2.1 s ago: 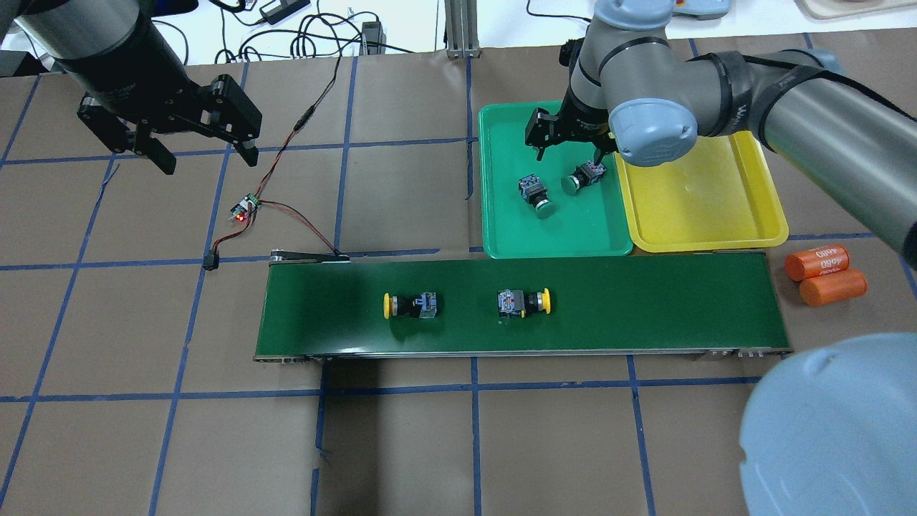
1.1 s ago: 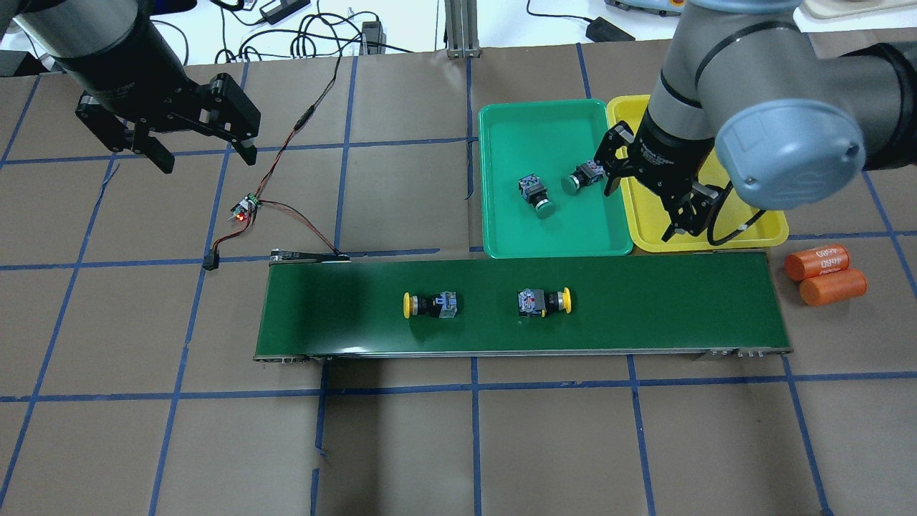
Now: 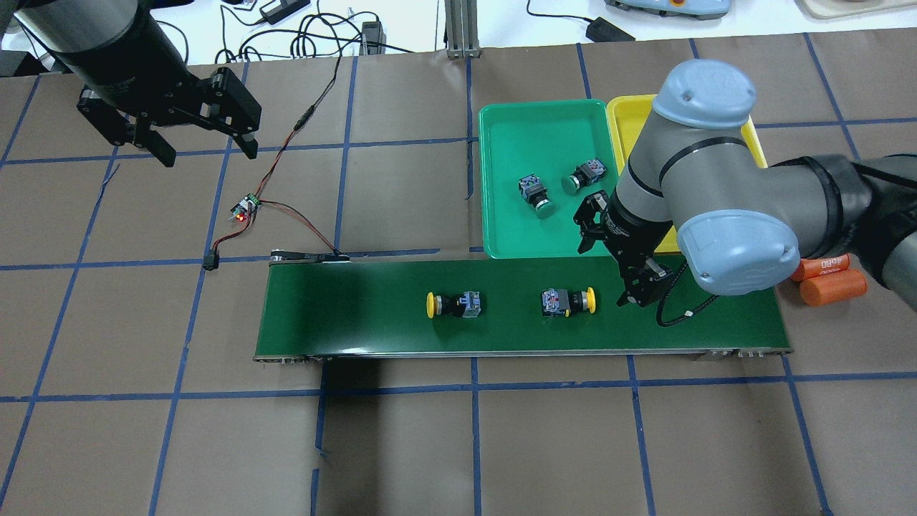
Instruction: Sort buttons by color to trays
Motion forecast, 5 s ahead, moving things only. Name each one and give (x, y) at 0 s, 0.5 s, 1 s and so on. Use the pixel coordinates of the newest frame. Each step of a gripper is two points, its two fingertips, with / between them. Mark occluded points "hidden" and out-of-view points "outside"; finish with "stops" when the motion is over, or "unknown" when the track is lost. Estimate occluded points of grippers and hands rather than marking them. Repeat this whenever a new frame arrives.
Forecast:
yellow push button: (569, 301) (579, 301) (586, 301) (601, 302) (617, 301) (633, 293) (656, 233) (679, 201) (691, 188) stops
yellow push button: (454, 305) (464, 305) (471, 304) (486, 304) (500, 304) (511, 304) (525, 304) (537, 303) (549, 302) (561, 302) (573, 302)
robot's right gripper: (588, 250)/(624, 299) (585, 266)/(619, 313) (584, 276)/(618, 322) (586, 281)/(619, 325) (591, 292)/(618, 325) (612, 292)/(630, 310) (629, 237)/(650, 253) (678, 176)/(700, 189) (677, 163)/(716, 185) (692, 169)/(748, 199) (689, 230)/(747, 271)

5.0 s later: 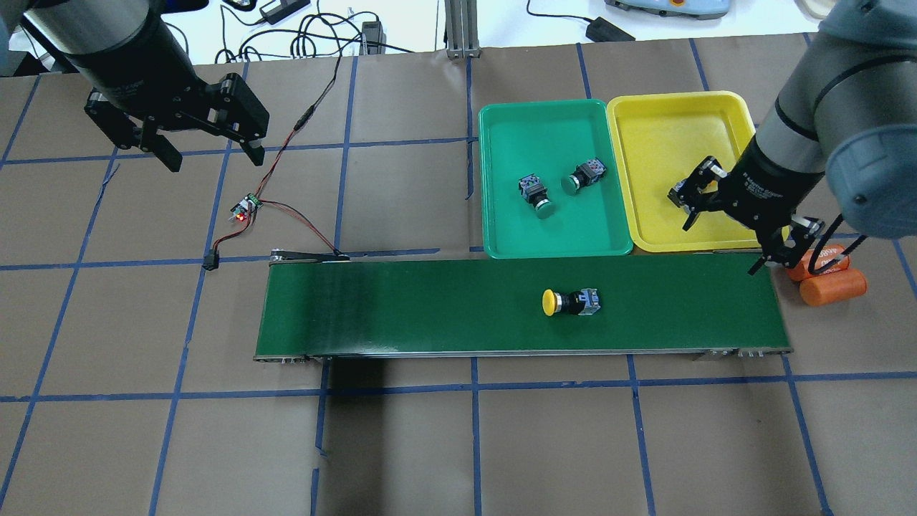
yellow push button: (572, 302) (584, 302) (596, 302) (608, 302) (619, 301) (630, 301) (648, 286) (670, 235) (683, 152) (677, 160) (676, 161)
robot's right gripper: (693, 224)/(752, 264) (659, 263)/(706, 309) (640, 269)/(684, 314) (635, 274)/(677, 319) (625, 275)/(666, 320) (626, 282)/(665, 324) (636, 296)/(650, 312) (672, 237)/(688, 251) (679, 151)/(695, 163) (669, 136)/(707, 162) (692, 129)/(755, 158)

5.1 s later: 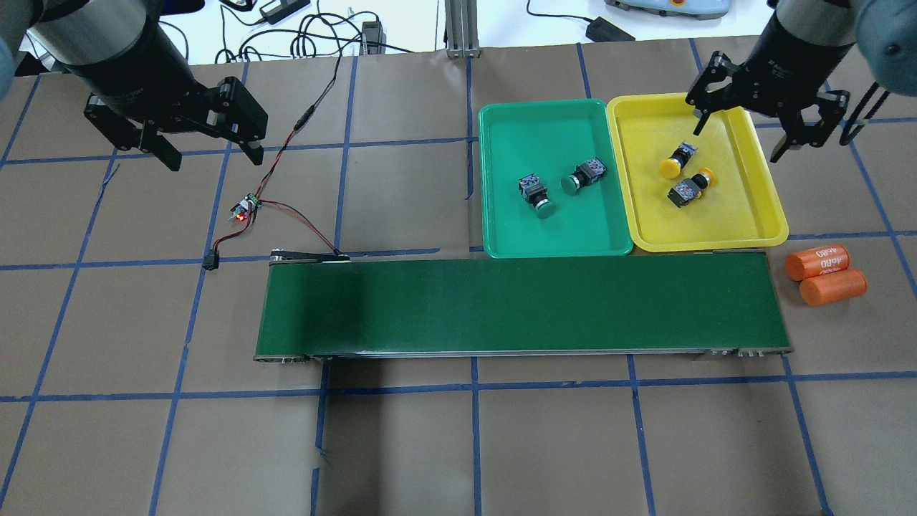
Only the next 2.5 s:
robot's right gripper: (700, 130)/(768, 156) (687, 160)/(769, 167) (663, 192)/(744, 191) (661, 200)/(743, 196) (665, 209)/(751, 206) (659, 213)/(744, 210)

